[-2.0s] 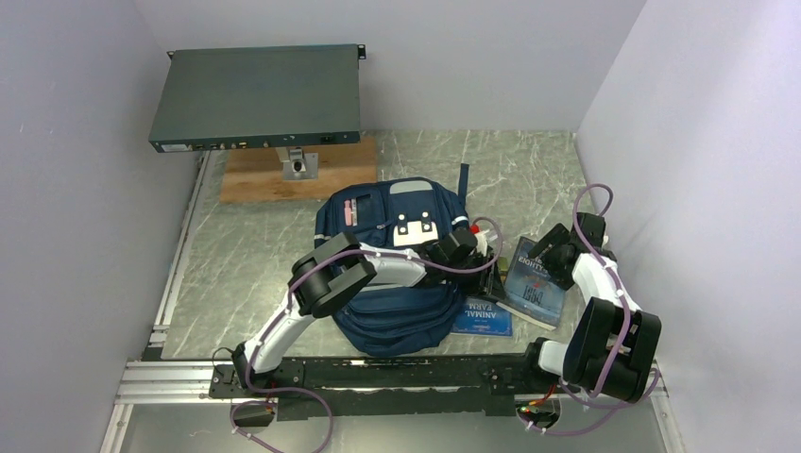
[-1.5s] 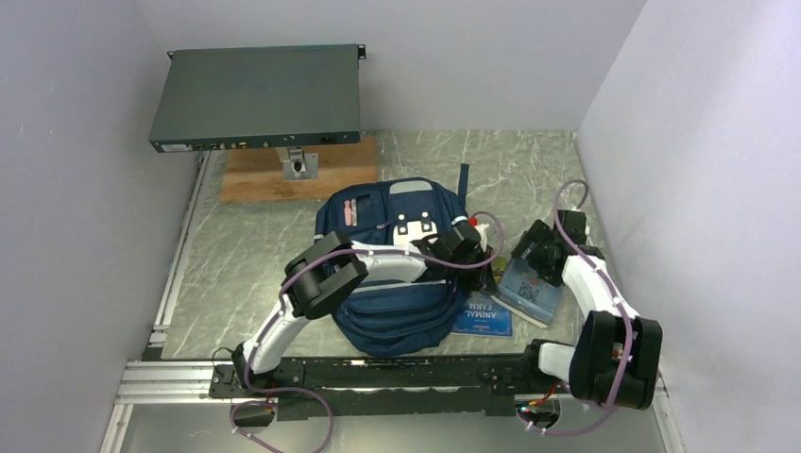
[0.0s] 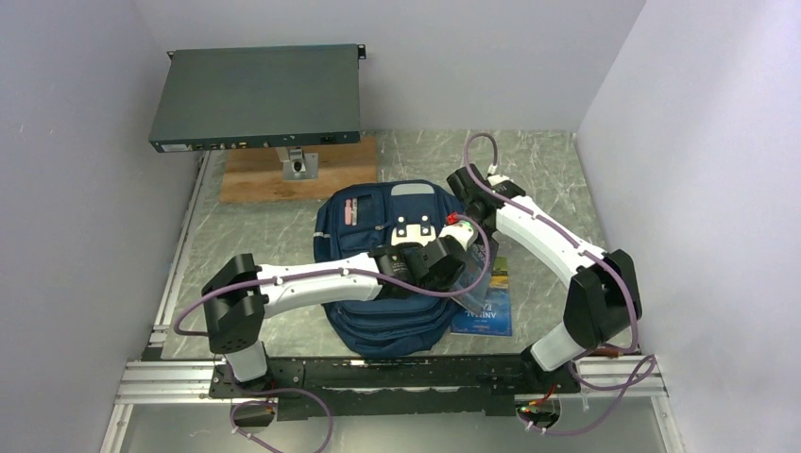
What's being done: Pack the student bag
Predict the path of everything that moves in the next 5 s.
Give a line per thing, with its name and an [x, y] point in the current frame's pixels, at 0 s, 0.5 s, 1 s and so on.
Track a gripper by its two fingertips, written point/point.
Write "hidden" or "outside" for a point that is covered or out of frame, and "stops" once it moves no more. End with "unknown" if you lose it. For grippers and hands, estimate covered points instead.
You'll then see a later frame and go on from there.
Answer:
dark blue Nineteen Eighty-Four book: [474, 270] [445, 246] [401, 239] [390, 242] [376, 230] [353, 201] [416, 212] [504, 226] [518, 234] [509, 242] [490, 266]
left gripper: [472, 283]/[463, 289] [426, 256]/[418, 264] [378, 240]/[371, 245] [377, 253]/[371, 257] [367, 238]/[361, 243] [349, 213]/[342, 218] [367, 249]/[361, 261] [399, 302]/[392, 318] [426, 316]/[418, 325] [442, 318]/[436, 325] [446, 300]/[440, 306]
right gripper: [469, 230]/[477, 234] [448, 222]/[456, 227] [416, 217]/[424, 221] [411, 214]/[418, 218] [397, 227]/[404, 231] [375, 242]/[383, 247] [418, 245]/[425, 250] [492, 255]/[497, 261] [508, 265]/[513, 271] [501, 271]/[506, 277] [486, 290]/[491, 296]

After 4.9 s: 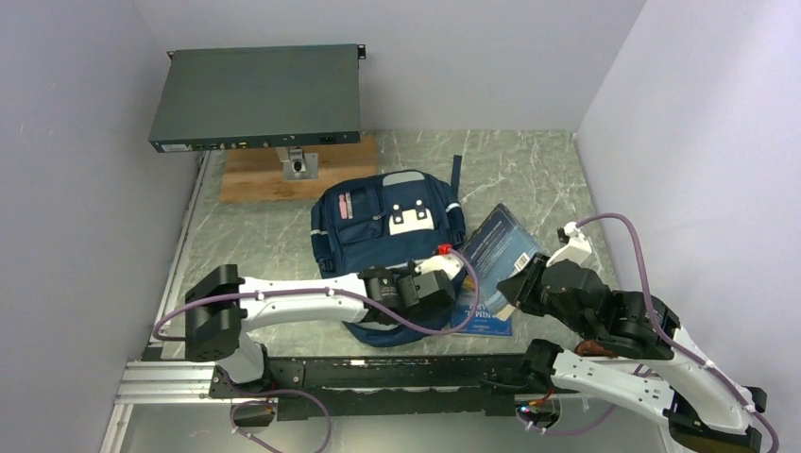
dark blue Nineteen Eighty-Four book: [503, 260] [451, 281] [417, 277] [410, 262] [406, 258] hidden hidden hidden hidden hidden hidden
colourful Animal Farm book: [482, 297] [482, 297] [482, 297] [482, 297] [482, 297] [482, 297] [482, 297] [482, 297] [480, 295] [477, 293] [463, 291]
left gripper: [449, 309]/[443, 315] [436, 271]/[429, 277] [428, 249]/[422, 254] [429, 249]/[423, 254] [429, 250]/[423, 255] [424, 252]/[418, 257] [403, 267]/[397, 272] [418, 282]/[407, 297] [442, 298]/[433, 309] [466, 313]/[458, 322] [467, 315]/[460, 323]
right gripper: [497, 287]/[502, 293] [453, 302]/[459, 307] [430, 295]/[436, 299] [426, 285]/[432, 290] [420, 287]/[426, 292] [420, 262]/[425, 270] [444, 297]/[456, 310] [497, 273]/[513, 288] [496, 281]/[509, 296] [495, 288]/[504, 303] [484, 297]/[495, 309]

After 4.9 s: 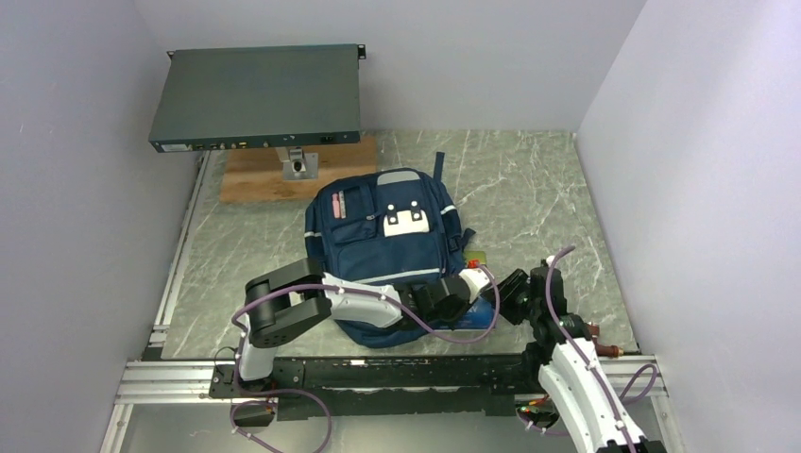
colourful Animal Farm book: [464, 292] [459, 290] [454, 289] [460, 249] [433, 217] [399, 216] [377, 210] [366, 198] [467, 206] [527, 221] [513, 236]
left gripper: [468, 315]/[461, 323] [463, 315]/[456, 322] [459, 314]/[451, 322] [440, 263]/[426, 277] [407, 232]/[395, 243] [385, 230]/[378, 236] [368, 221]/[363, 227] [359, 209]/[353, 215] [381, 249]/[368, 262] [418, 291]/[406, 304] [448, 315]/[440, 322]
right gripper: [486, 297]/[496, 309] [480, 298]/[490, 309] [474, 299]/[484, 309] [475, 260]/[483, 267] [457, 230]/[464, 234] [433, 227]/[440, 230] [412, 242]/[423, 250] [385, 248]/[395, 255] [456, 244]/[462, 252] [511, 258]/[516, 264] [503, 272]/[508, 278]

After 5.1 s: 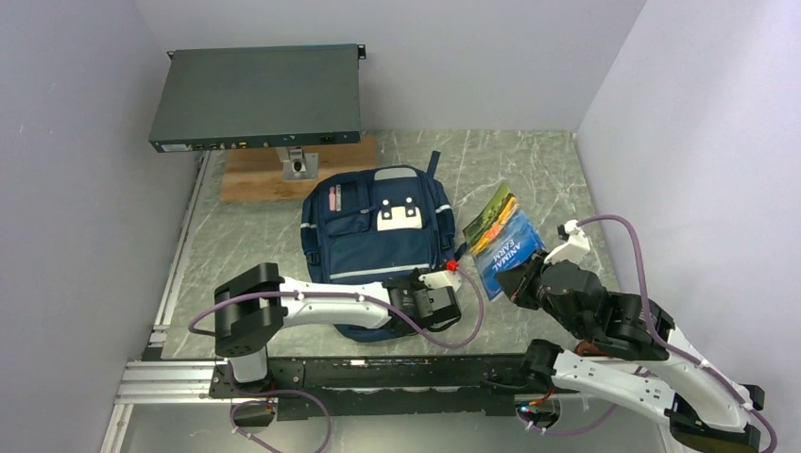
navy blue backpack: [379, 252] [380, 249] [382, 249] [384, 250] [384, 250] [384, 250] [384, 250] [384, 250] [382, 247] [383, 248] [401, 261]
colourful Animal Farm book: [504, 240] [471, 280] [417, 304] [422, 266] hidden hidden hidden hidden hidden hidden hidden
left gripper: [456, 320]/[448, 325] [436, 251]/[430, 257] [422, 224]/[416, 229] [425, 218]/[419, 223] [425, 221]/[419, 226] [423, 223]/[417, 228] [416, 226]/[410, 231] [415, 227]/[409, 232] [413, 228]/[407, 233] [415, 235]/[409, 240] [420, 245]/[414, 251]
right gripper: [496, 275]/[501, 282] [476, 310]/[483, 314] [429, 325]/[435, 329] [421, 284]/[427, 289] [404, 289]/[410, 294] [404, 291]/[412, 298] [406, 288]/[414, 296] [401, 295]/[416, 309] [407, 262]/[416, 272] [404, 297]/[419, 303] [455, 297]/[468, 271]

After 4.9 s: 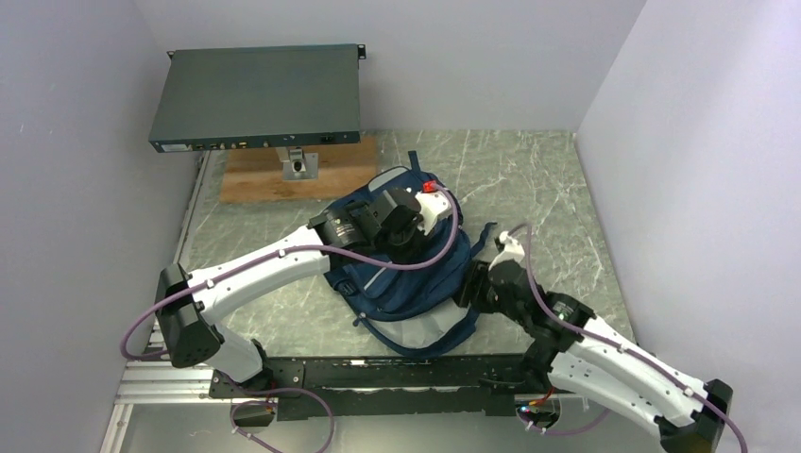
left gripper: [423, 244]/[417, 249] [399, 253]/[392, 265] [374, 261]/[368, 281] [361, 278]/[354, 300] [364, 307]/[356, 322] [367, 323]/[357, 336] [362, 319]/[354, 330] [362, 318]/[354, 329] [362, 321]/[354, 331] [364, 323]/[357, 333] [368, 325]/[360, 335]
right gripper: [456, 298]/[468, 270] [453, 288]/[467, 276] [451, 279]/[465, 281] [448, 273]/[466, 276] [446, 275]/[469, 253] [445, 276]/[470, 250] [448, 280]/[467, 261] [448, 287]/[465, 269] [448, 288]/[464, 272] stops

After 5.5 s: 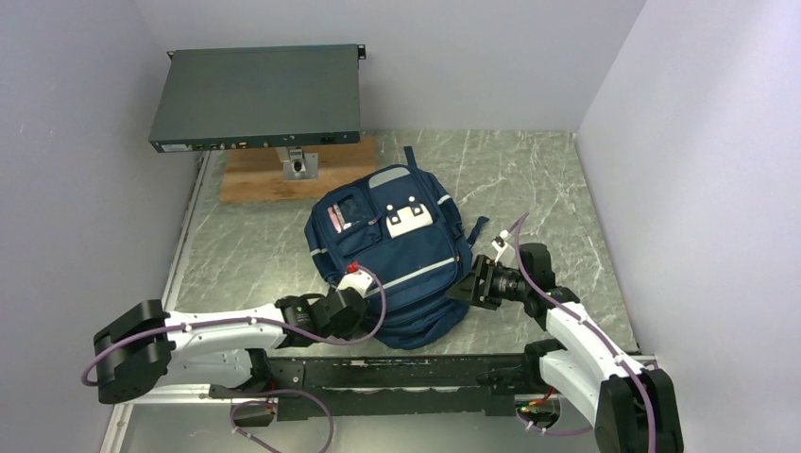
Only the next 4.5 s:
navy blue backpack: [393, 254] [391, 256] [376, 262] [365, 265] [367, 265] [367, 265] [367, 265] [366, 265] [363, 263] [359, 262]
left gripper: [372, 328]/[364, 337] [375, 333]/[368, 341] [386, 349]/[375, 355] [385, 334]/[360, 345] [359, 320]/[336, 338] [351, 328]/[337, 349] [348, 331]/[337, 345] [350, 332]/[337, 343] [359, 330]/[339, 343] [367, 328]/[341, 344]
right gripper: [446, 294]/[462, 280] [440, 299]/[456, 289] [429, 297]/[442, 286] [417, 321]/[422, 290] [384, 361]/[387, 332] [361, 371]/[364, 354] [359, 380]/[360, 361] [363, 380]/[364, 360] [380, 361]/[384, 346] [398, 341]/[403, 331]

